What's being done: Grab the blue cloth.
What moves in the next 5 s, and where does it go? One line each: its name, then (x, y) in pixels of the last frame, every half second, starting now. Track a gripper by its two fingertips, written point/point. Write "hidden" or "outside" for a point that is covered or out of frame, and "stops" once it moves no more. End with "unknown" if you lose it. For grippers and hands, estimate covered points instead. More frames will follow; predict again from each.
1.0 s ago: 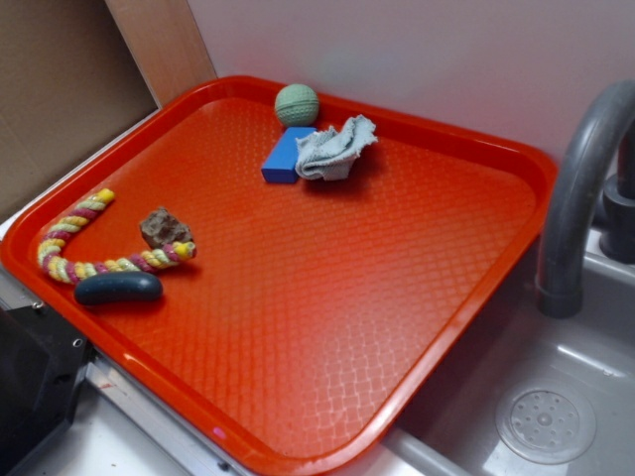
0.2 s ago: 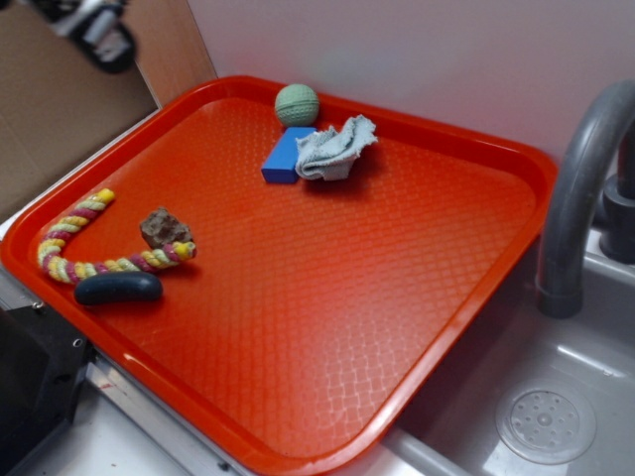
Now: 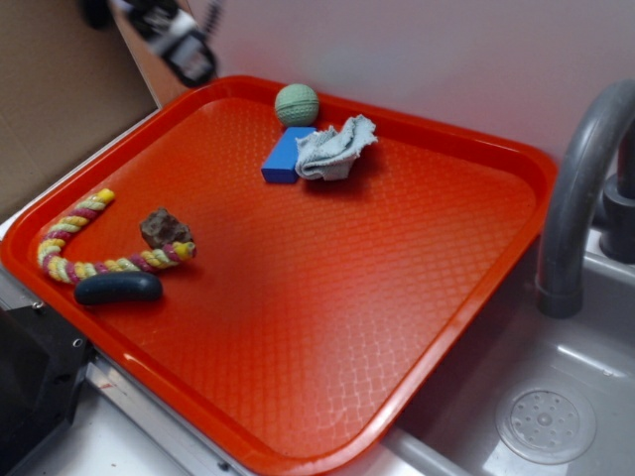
light blue cloth: (335, 151) (335, 151) (335, 151) (337, 147) (351, 141) (349, 137) (345, 136) (339, 139) (334, 140) (329, 140) (325, 137)
robot's right gripper: (170, 38)/(200, 66) (241, 70)/(274, 100) (254, 83)/(283, 120) (302, 139)/(321, 183) (320, 131)/(341, 177) (346, 125)/(369, 159) (279, 128)/(291, 142) (259, 123)/(270, 139) (330, 121)/(349, 165) (328, 139)/(349, 181) (313, 129)/(338, 161)

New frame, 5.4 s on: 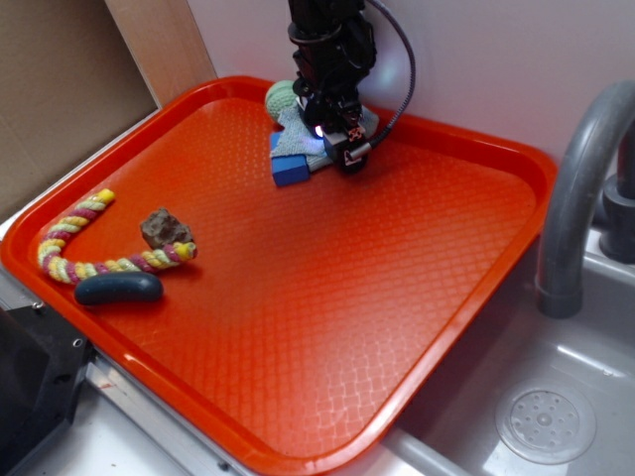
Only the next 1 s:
light blue cloth: (321, 135) (315, 136) (290, 99)
blue rectangular block: (289, 159) (283, 160) (266, 168)
robot's right gripper: (314, 132)/(332, 153) (315, 138)/(324, 148) (270, 87)/(281, 94)

